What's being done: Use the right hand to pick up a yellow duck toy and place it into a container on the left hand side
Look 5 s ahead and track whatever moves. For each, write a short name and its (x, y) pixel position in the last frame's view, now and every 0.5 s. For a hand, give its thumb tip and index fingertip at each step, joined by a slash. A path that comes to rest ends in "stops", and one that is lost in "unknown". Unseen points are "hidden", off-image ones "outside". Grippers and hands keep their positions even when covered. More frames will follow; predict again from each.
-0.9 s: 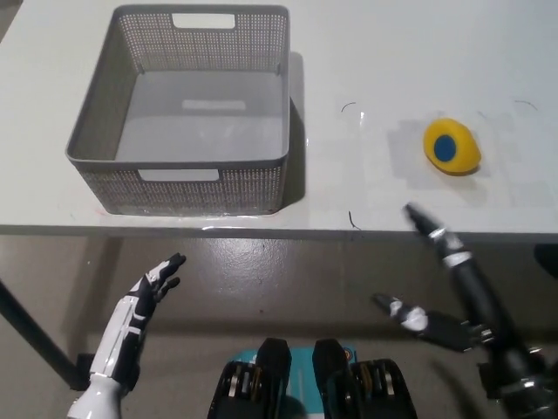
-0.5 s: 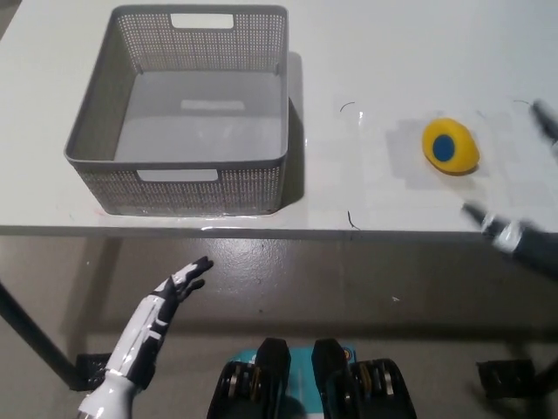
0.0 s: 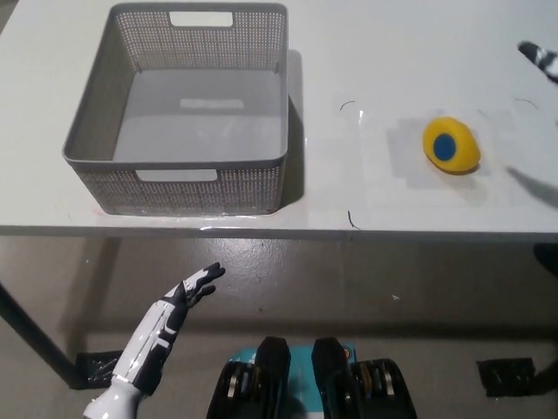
yellow duck toy: (452, 145) (452, 145) (452, 145) (452, 145) (456, 145) (456, 145) (452, 145) (449, 146) (446, 148) (451, 147) (458, 115)
left robot hand: (182, 281)/(219, 264) (179, 292)/(216, 274) (177, 297)/(215, 279) (176, 298)/(214, 279) (173, 297)/(211, 278) (161, 300)/(199, 280) (154, 300)/(191, 279) (153, 297)/(190, 276) (151, 293)/(188, 271) (150, 292)/(187, 271) (147, 288)/(186, 266)
right robot hand: (520, 46)/(556, 0) (480, 58)/(514, 2) (451, 108)/(476, 54) (430, 151)/(444, 102) (425, 162)/(436, 113) (433, 165)/(445, 116) (437, 168)/(451, 117) (431, 172)/(451, 119) (426, 180)/(448, 121) (433, 172)/(452, 117) (434, 137)/(464, 90)

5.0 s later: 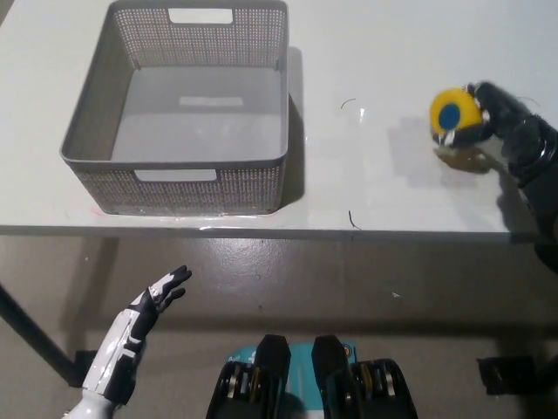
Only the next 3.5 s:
yellow duck toy: (458, 115) hidden (172, 1) (203, 55) (214, 80) (206, 74) stops
left robot hand: (147, 288)/(186, 266) (144, 288)/(183, 266) (146, 288)/(184, 266) (150, 285)/(188, 263) (157, 282)/(194, 262) (161, 283)/(198, 264) stops
right robot hand: (434, 137)/(464, 90) outside (139, 17)/(170, 0) (160, 39)/(195, 0) (196, 45)/(239, 0) (282, 20)/(324, 0) (366, 73)/(409, 42) (385, 182)/(435, 106)

